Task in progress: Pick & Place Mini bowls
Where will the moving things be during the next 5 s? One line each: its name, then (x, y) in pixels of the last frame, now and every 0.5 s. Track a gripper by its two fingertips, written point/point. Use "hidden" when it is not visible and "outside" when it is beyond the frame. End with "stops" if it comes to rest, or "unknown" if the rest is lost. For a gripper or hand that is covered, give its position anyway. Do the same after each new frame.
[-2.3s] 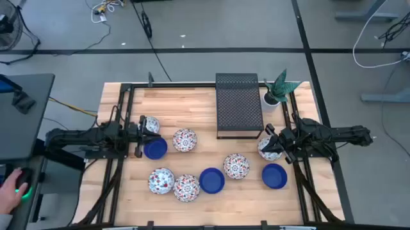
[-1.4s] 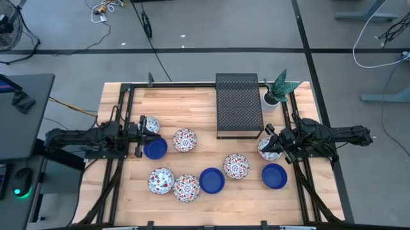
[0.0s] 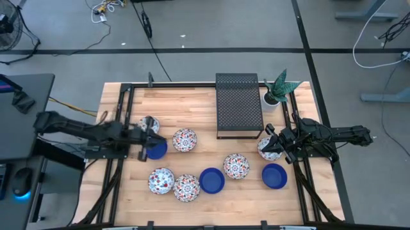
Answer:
red patterned mini bowl: (184, 140) (184, 140) (185, 140) (185, 140) (187, 137) (214, 109) (234, 86) (238, 80) (235, 81) stops
robot's left gripper: (169, 141)/(169, 143) (183, 152)/(182, 158) (184, 146)/(184, 153) (184, 148)/(184, 152) (186, 149)/(186, 150) (212, 118)/(212, 118) (236, 94)/(236, 95) (236, 91)/(236, 92) (233, 92)/(233, 93) (233, 93)/(233, 94) (234, 94)/(233, 97)

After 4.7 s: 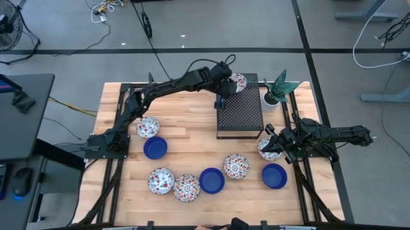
robot's left gripper: (233, 94)/(233, 95) (236, 91)/(235, 97) (238, 89)/(236, 100) (225, 106)/(222, 114) (212, 137)/(211, 137) (193, 135)/(193, 135) (181, 124)/(181, 124) (180, 126)/(180, 126) (180, 127)/(180, 127) (180, 131)/(180, 131) (180, 131)/(180, 131)
robot's right gripper: (262, 151)/(262, 151) (262, 151)/(262, 151) (262, 151)/(262, 151) (262, 151)/(262, 151) (262, 151)/(262, 151) (262, 151)/(262, 151) (262, 151)/(262, 151) (270, 129)/(270, 129) (237, 149)/(237, 148) (223, 181)/(222, 177) (222, 196)/(220, 190)

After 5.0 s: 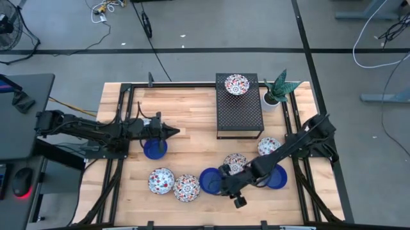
blue mini bowl: (211, 181) (212, 181) (213, 183) (219, 173) (248, 141) (259, 120) (253, 114) (250, 114) (251, 114) (250, 112) (249, 109)
robot's right gripper: (222, 196)/(220, 190) (218, 193)/(217, 189) (218, 195)/(218, 195) (224, 189)/(224, 189) (249, 152)/(249, 151) (259, 129)/(259, 129) (248, 123)/(248, 123) (247, 125)/(247, 125) (249, 125)/(249, 125) (247, 123)/(247, 123) (247, 119)/(247, 119)

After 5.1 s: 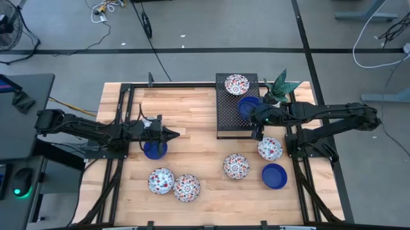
red patterned mini bowl: (237, 84) (237, 84) (237, 84) (237, 84) (237, 84) (237, 84) (237, 84) hidden hidden (234, 81) (232, 77)
robot's right gripper: (247, 119)/(247, 118) (249, 123)/(249, 122) (247, 122)/(248, 121) (245, 124)/(246, 121) (243, 121)/(245, 115) (235, 122)/(238, 112) (228, 97)/(232, 89) (228, 93)/(231, 87) (230, 91)/(231, 90) (227, 88)/(227, 88) (226, 85)/(226, 84)

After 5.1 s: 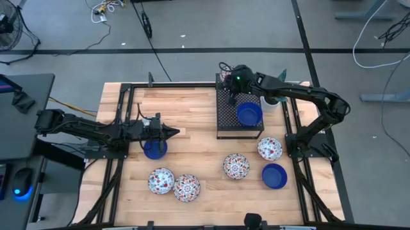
blue mini bowl: (249, 114) (249, 114) (249, 114) (249, 114) (249, 114) (249, 114) (249, 114) (250, 104) (250, 95) (249, 91) (248, 91)
robot's right gripper: (225, 85)/(226, 85) (224, 87)/(225, 86) (224, 87)/(224, 86) (223, 90)/(224, 84) (228, 96)/(232, 87) (245, 136)/(246, 127) (249, 128)/(251, 121) (247, 125)/(248, 123) (246, 104)/(246, 104) (244, 100)/(244, 100) (244, 100)/(245, 96)

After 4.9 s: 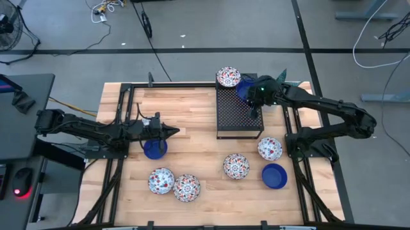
white floral mini bowl: (270, 149) (270, 149) (270, 149) (270, 149) (270, 148) (271, 146) (269, 147) (257, 133) (245, 118) (238, 111) (238, 112)
robot's right gripper: (243, 101)/(244, 98) (241, 113)/(242, 108) (252, 165)/(252, 163) (262, 157)/(264, 154) (260, 156)/(264, 151) (264, 155)/(264, 154) (266, 160)/(266, 159) (247, 169)/(247, 168) (235, 128)/(235, 127) stops

